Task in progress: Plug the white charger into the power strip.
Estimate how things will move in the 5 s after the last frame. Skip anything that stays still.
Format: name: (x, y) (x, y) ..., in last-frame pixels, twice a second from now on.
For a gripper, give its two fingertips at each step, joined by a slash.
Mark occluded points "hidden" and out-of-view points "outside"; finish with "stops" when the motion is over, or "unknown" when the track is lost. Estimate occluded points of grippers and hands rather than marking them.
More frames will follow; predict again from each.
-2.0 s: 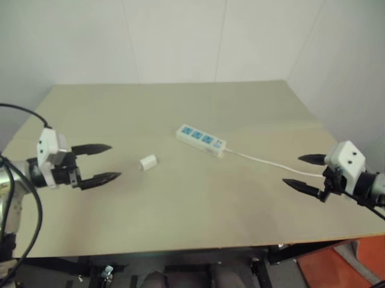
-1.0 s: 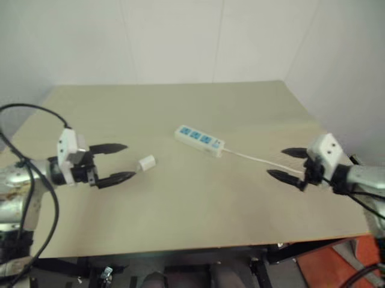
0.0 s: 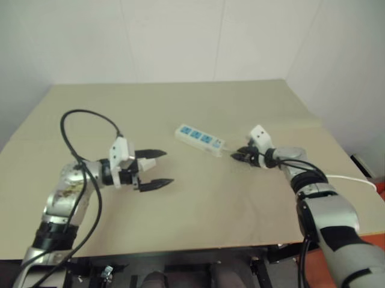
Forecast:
white power strip with blue sockets: (200, 140) (200, 140) (200, 140) (200, 140) (200, 140) (210, 152) (221, 166) (221, 166) (221, 166) (220, 166) (213, 172)
left gripper: (167, 153)/(174, 179) (167, 154)/(174, 179) (170, 152)/(177, 178) (170, 153)/(177, 179) (170, 155)/(177, 181) (167, 153)/(175, 179) (166, 152)/(173, 177) (167, 151)/(173, 176) (166, 151)/(173, 176) (166, 151)/(173, 176) (160, 148)/(172, 171)
right gripper: (236, 151)/(230, 155) (232, 151)/(230, 152) (238, 145)/(233, 152) (236, 148)/(225, 161) (230, 155)/(229, 157) (240, 172)/(238, 173) (256, 179)/(249, 187) (255, 166)/(239, 183) (248, 167)/(232, 181) (241, 167)/(225, 180) (234, 171)/(220, 186)

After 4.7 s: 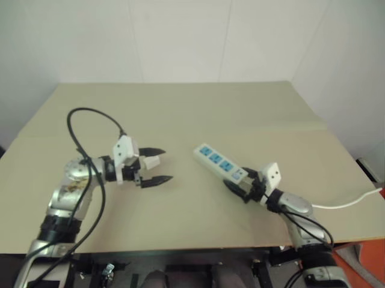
white power strip with blue sockets: (220, 166) (209, 177) (197, 188) (188, 197) (185, 197) (183, 196) stops
white charger: (148, 163) (148, 163) (148, 163) (148, 163) (148, 163) (148, 163) (159, 147) (178, 122) (186, 145) (188, 178) (191, 186)
left gripper: (166, 151)/(173, 176) (157, 146)/(170, 168) (147, 141)/(168, 159) (139, 141)/(165, 156) (136, 153)/(160, 168) (141, 158)/(158, 168) (160, 141)/(170, 148) (184, 111)/(189, 117) (193, 133)/(195, 141) (197, 167)/(196, 177) (199, 176)/(198, 185)
right gripper: (240, 167)/(223, 180) (229, 174)/(217, 190) (219, 180)/(211, 201) (210, 186)/(206, 210) (207, 188)/(202, 211) (205, 187)/(200, 211) (205, 187)/(200, 211) (206, 188)/(201, 212) (204, 185)/(200, 209) stops

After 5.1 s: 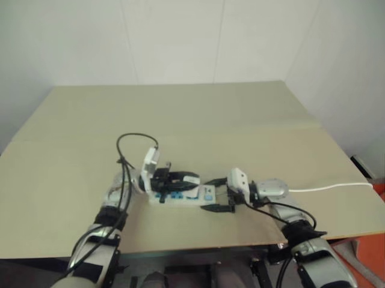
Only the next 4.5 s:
white charger: (191, 187) (193, 187) (194, 188) (191, 189) (187, 190) (186, 192) (186, 194) (186, 194) (187, 193) (190, 192)
left gripper: (200, 176)/(199, 185) (202, 177)/(201, 186) (203, 178)/(203, 187) (199, 179)/(198, 188) (195, 181)/(194, 190) (194, 183)/(193, 193) (195, 186)/(193, 196) (192, 182)/(190, 203) (177, 168)/(175, 193) (150, 166)/(151, 193)
right gripper: (203, 184)/(200, 207) (203, 184)/(200, 207) (203, 184)/(200, 207) (201, 184)/(198, 207) (199, 184)/(196, 207) (199, 184)/(194, 207) (199, 184)/(194, 208) (198, 185)/(193, 208) (199, 185)/(195, 210) (229, 176)/(228, 203)

